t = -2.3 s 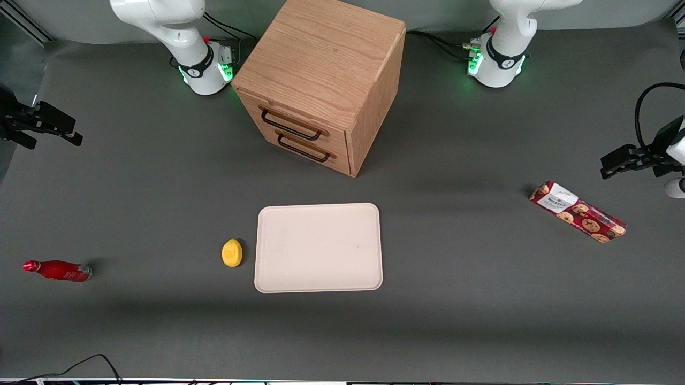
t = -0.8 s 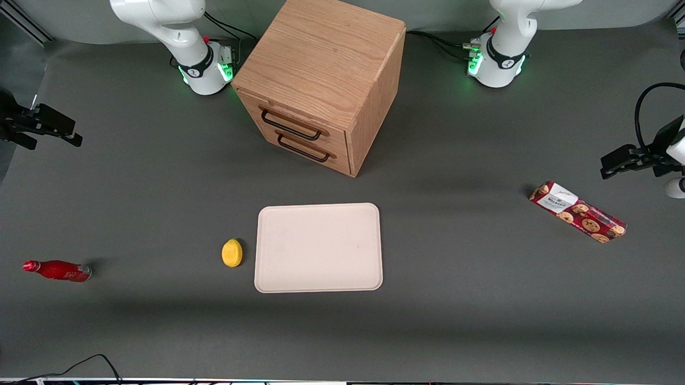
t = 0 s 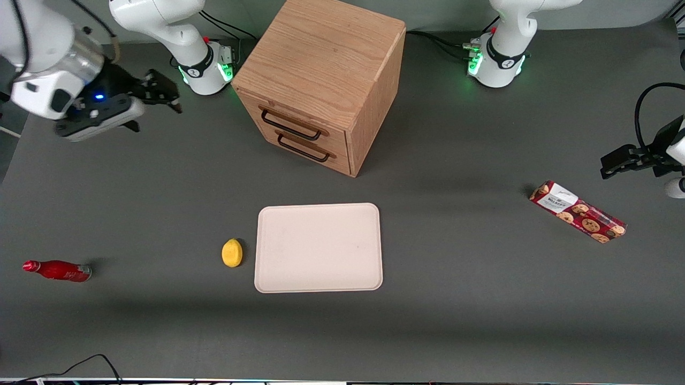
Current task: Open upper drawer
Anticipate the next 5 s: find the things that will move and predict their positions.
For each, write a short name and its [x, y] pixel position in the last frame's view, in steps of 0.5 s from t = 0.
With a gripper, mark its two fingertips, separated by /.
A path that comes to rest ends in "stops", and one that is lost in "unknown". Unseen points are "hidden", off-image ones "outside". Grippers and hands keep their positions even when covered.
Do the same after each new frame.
upper wooden drawer: [317, 79] [317, 79] [317, 79] [317, 79] [317, 79] [317, 79] [317, 79] [317, 80] [315, 84] [311, 91] [306, 100]
gripper: [139, 128]/[178, 111] [173, 127]/[209, 107] [222, 130]/[254, 108] [251, 145]/[279, 122] [258, 145]/[283, 122] [264, 148]/[287, 125] [269, 147]/[291, 123] [268, 151]/[290, 128] [269, 154]/[290, 131] [263, 162]/[285, 140] [258, 173]/[280, 151]

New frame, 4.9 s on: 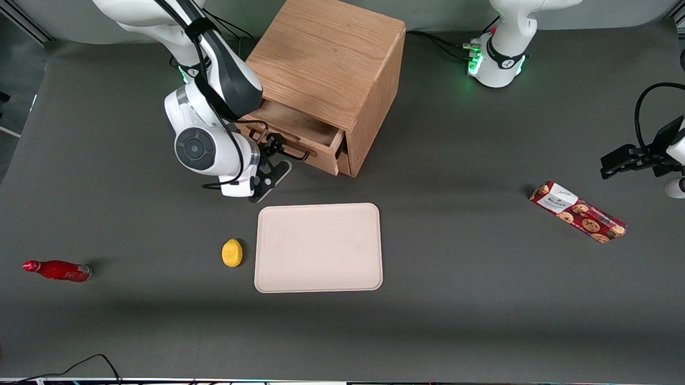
upper wooden drawer: [307, 97] [300, 110] [295, 119] [290, 129] [285, 138] [282, 144] [278, 151] [276, 155] stops
gripper: [258, 171]/[280, 149] [252, 185]/[274, 162] [246, 196]/[268, 173] [239, 209]/[261, 185] [228, 219]/[251, 194] [224, 222]/[247, 197] [218, 230]/[241, 205] [213, 235]/[236, 210] [214, 237]/[237, 211] [196, 235]/[223, 205] [133, 182]/[172, 163]

